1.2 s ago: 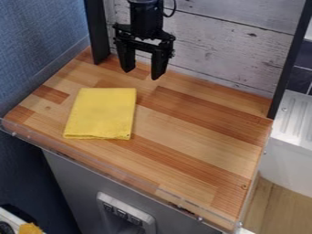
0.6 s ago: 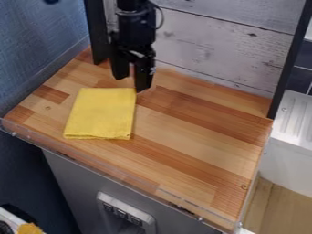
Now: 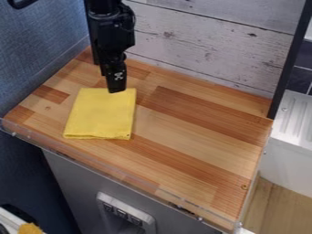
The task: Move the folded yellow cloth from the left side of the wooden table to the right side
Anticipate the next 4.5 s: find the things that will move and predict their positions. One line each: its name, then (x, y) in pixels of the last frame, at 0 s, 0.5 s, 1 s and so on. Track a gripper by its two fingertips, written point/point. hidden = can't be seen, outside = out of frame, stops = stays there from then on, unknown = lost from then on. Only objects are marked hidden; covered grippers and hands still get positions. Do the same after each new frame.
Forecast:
folded yellow cloth: (102, 114) (102, 114) (102, 114) (104, 115) (117, 119) (140, 128) (160, 136) (180, 144) (186, 153) (185, 152)
black robot gripper: (110, 77)/(117, 91) (108, 73)/(110, 87) (109, 88)/(108, 99) (111, 101)/(111, 108) (120, 111)/(124, 114) (139, 120)/(144, 122) (156, 128)/(161, 130) (173, 135)/(178, 138) (159, 128)/(183, 135) (122, 103)/(156, 113)

